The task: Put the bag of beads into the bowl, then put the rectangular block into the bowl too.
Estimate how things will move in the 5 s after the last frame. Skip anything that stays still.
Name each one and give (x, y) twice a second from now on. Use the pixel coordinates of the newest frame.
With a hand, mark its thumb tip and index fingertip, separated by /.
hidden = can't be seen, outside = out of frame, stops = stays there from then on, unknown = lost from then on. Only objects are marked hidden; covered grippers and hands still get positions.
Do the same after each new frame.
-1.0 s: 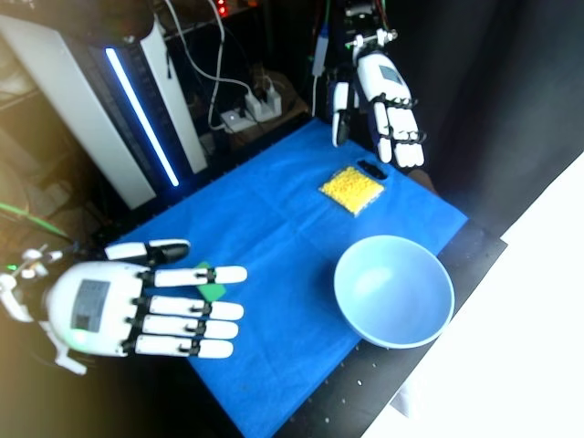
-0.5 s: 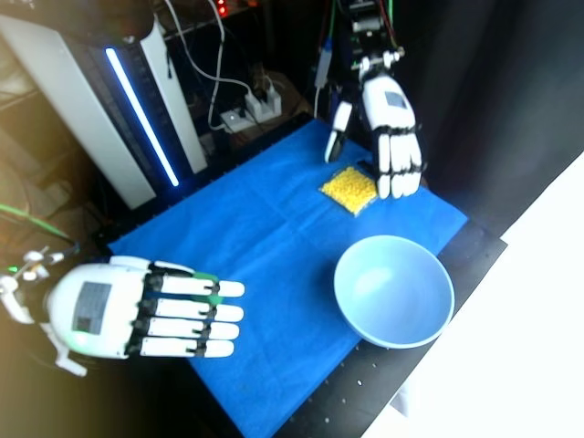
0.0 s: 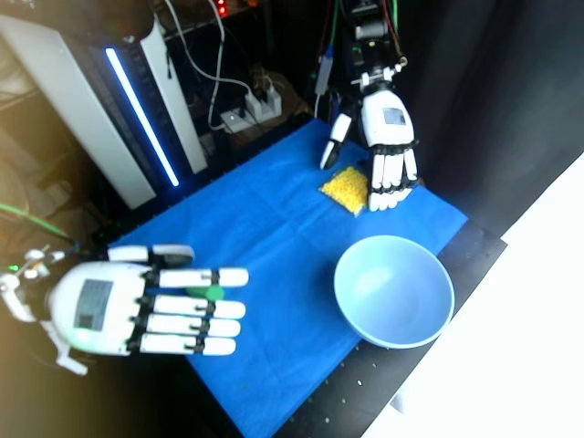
bag of yellow beads: (351, 190) (349, 189) (348, 185) (363, 163) (404, 200) (405, 254) (393, 308) stops
left robot hand: (192, 254)/(246, 276) (188, 245)/(245, 265) (191, 249)/(246, 262) (193, 249)/(248, 261) (192, 254)/(245, 270) (192, 254)/(245, 269) (193, 248)/(245, 260) (197, 248)/(251, 258) (192, 267)/(248, 289) (196, 270)/(245, 292) (200, 273)/(242, 294)
right robot hand: (325, 167)/(373, 209) (338, 173)/(370, 207) (342, 179)/(361, 193) (361, 153)/(381, 165) (400, 188)/(433, 200) (394, 228)/(438, 249) (366, 207)/(445, 255) (333, 144)/(383, 172) (323, 135)/(375, 154) (317, 138)/(368, 161) (311, 141)/(361, 167)

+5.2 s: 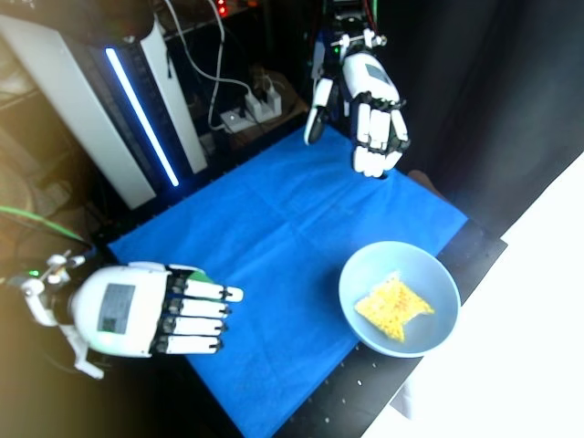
green rectangular block: (203, 286) (203, 288) (206, 288) (229, 278) hidden hidden hidden hidden (366, 293) stops
left robot hand: (202, 275)/(241, 295) (195, 280)/(236, 292) (196, 282)/(232, 286) (216, 272)/(252, 268) (281, 259)/(318, 245) (346, 266)/(396, 255) (411, 272)/(474, 265) (369, 190)/(534, 176) (281, 175)/(381, 154) (206, 194)/(244, 199) (151, 215)/(146, 246)
right robot hand: (308, 142)/(359, 170) (306, 142)/(357, 171) (303, 142)/(354, 173) (303, 142)/(355, 174) (300, 143)/(353, 176) (303, 146)/(354, 178) (305, 150)/(355, 180) (304, 146)/(354, 176) (307, 117)/(378, 124) (302, 86)/(386, 88) (296, 62)/(388, 64)

